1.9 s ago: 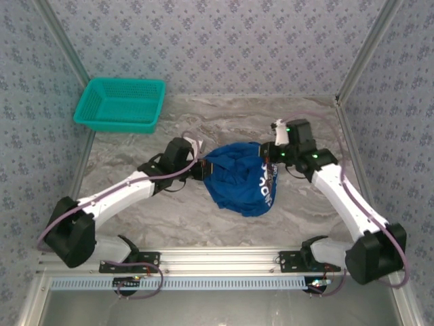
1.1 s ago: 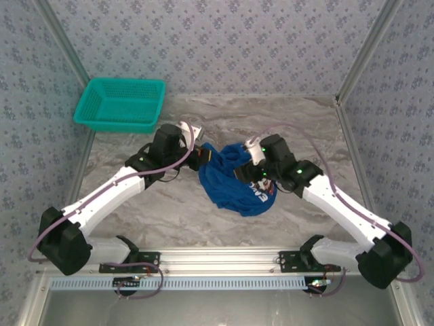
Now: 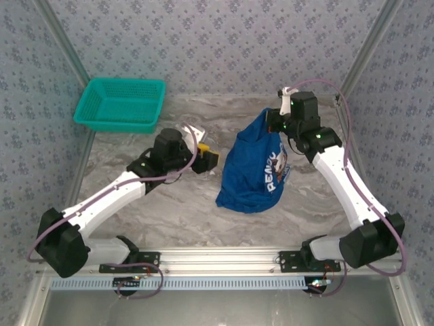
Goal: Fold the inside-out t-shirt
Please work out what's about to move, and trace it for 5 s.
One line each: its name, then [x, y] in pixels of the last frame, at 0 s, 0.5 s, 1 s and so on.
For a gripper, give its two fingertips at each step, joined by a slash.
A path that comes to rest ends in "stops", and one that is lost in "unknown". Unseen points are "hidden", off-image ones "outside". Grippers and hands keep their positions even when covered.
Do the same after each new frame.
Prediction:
blue t-shirt: [255, 168] [254, 170] [254, 170] [252, 144] [268, 125] [289, 118] [271, 147] [239, 168] [244, 166] [250, 165] [252, 165]
left gripper: [217, 165]/[206, 147] [234, 161]/[223, 146] [243, 151]/[235, 139] [218, 118]/[215, 112] [220, 99]/[219, 95] [229, 98]/[228, 94] [198, 140]/[198, 138] [177, 167]/[176, 164] [175, 166]/[174, 163] [178, 167]/[177, 164] [179, 169]/[179, 167]
right gripper: [267, 119]/[267, 116] [272, 124]/[272, 122] [274, 125]/[274, 122] [285, 94]/[285, 91] [320, 59]/[322, 56] [336, 35]/[339, 31] [221, 81]/[220, 78] [213, 161]/[210, 153] [251, 184]/[249, 171] [252, 189]/[250, 178] [227, 195]/[223, 186]

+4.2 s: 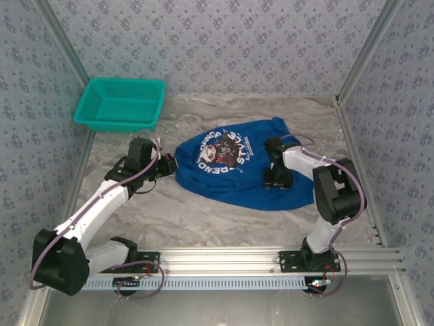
left gripper: [177, 166]/[176, 162] [179, 168]/[178, 165] [180, 170]/[179, 167] [180, 167]/[179, 164] [184, 154]/[183, 151] [198, 158]/[198, 155] [212, 161]/[212, 159] [223, 165]/[222, 162] [219, 171]/[216, 163] [216, 176]/[209, 164] [216, 180]/[207, 165]
right gripper: [267, 186]/[266, 173] [242, 191]/[239, 181] [223, 194]/[218, 187] [223, 184]/[218, 178] [221, 169]/[220, 166] [225, 170]/[224, 166] [229, 171]/[228, 166] [232, 172]/[231, 166] stops

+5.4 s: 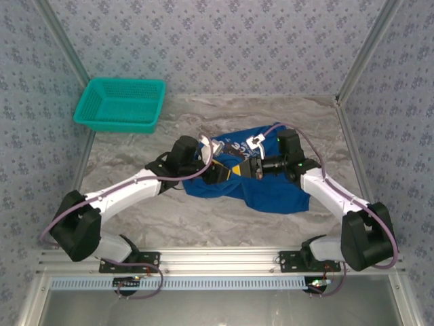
left gripper: [229, 179]/[221, 165] [224, 170]/[221, 163] [219, 162]/[218, 160] [215, 158]/[215, 156] [214, 158]/[214, 156] [214, 158]/[214, 156] [211, 158]/[211, 156] [203, 156]/[203, 153] [196, 155]/[195, 153] [200, 169]/[198, 163] [214, 196]/[208, 185]
right gripper: [232, 170]/[232, 168] [236, 168]/[235, 163] [240, 167]/[238, 158] [237, 171]/[239, 158] [229, 177]/[234, 163] [228, 173]/[228, 167] [230, 168]/[230, 165] [240, 160]/[240, 157] [246, 161]/[245, 159] [242, 173]/[241, 171] [242, 179]/[241, 176]

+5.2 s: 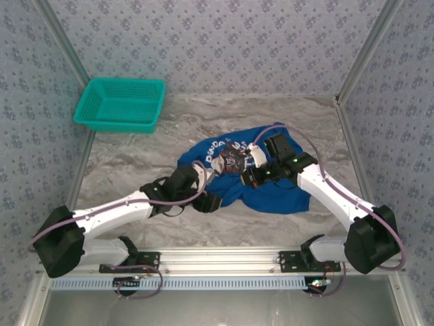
left gripper: [220, 207]/[212, 194] [220, 205]/[214, 197] [216, 198]/[212, 193] [211, 189]/[209, 185] [206, 180]/[206, 177] [201, 175]/[201, 173] [199, 170]/[200, 165] [199, 168]/[199, 156] [197, 151]/[197, 139] [203, 147]/[203, 139] [203, 135]/[203, 133]
right gripper: [242, 181]/[241, 178] [243, 179]/[241, 176] [241, 182]/[239, 179] [237, 186]/[236, 184] [235, 187]/[233, 185] [240, 174]/[239, 172] [252, 169]/[251, 166] [247, 185]/[244, 179] [242, 177]/[239, 167] [253, 129]/[253, 121] [256, 115]/[256, 112]

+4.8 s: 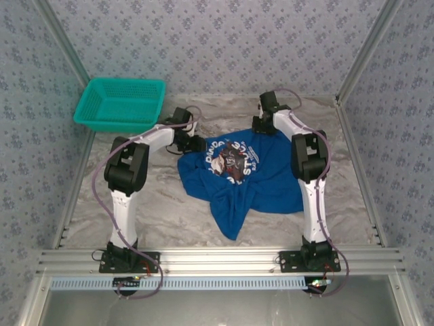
blue t-shirt: [248, 175] [241, 148] [231, 145] [223, 143] [223, 144] [223, 145] [230, 156] [233, 161] [232, 159] [231, 160] [230, 162]
left gripper: [205, 146]/[205, 143] [201, 120]/[201, 117] [206, 160]/[206, 153] [207, 191]/[207, 181] [194, 179]/[193, 174] [185, 169]/[185, 166] [191, 179]/[191, 177] [195, 182]/[195, 179] [193, 179]/[193, 176] [195, 179]/[194, 173] [210, 184]/[206, 172]
right gripper: [254, 126]/[254, 124] [258, 98]/[258, 95] [261, 139]/[261, 131] [258, 171]/[258, 160] [229, 167]/[228, 158] [218, 166]/[216, 160] [232, 178]/[230, 169] [231, 193]/[226, 184] [227, 184]/[223, 179] [227, 168]/[226, 165] [226, 168]/[226, 166]

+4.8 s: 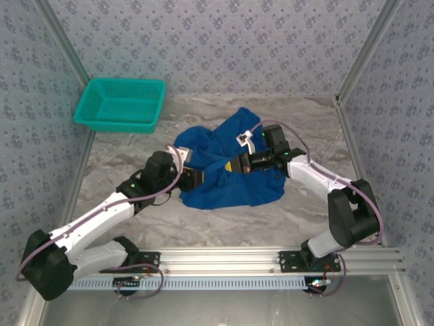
left gripper: [203, 182]/[201, 171] [220, 187]/[215, 174] [226, 176]/[224, 173] [220, 169]/[219, 167] [218, 168]/[218, 166] [215, 172]/[210, 163] [212, 177]/[199, 160] [224, 175]/[219, 164] [224, 161]/[224, 159] [222, 157]/[222, 155] [216, 155]/[216, 152]
right gripper: [225, 168]/[225, 166] [228, 168]/[228, 166] [235, 166]/[235, 164] [237, 176]/[236, 168] [234, 180]/[232, 172] [234, 175]/[233, 169] [235, 168]/[235, 166] [239, 169]/[239, 166] [246, 168]/[245, 163] [247, 169]/[246, 161] [243, 168]/[243, 162]

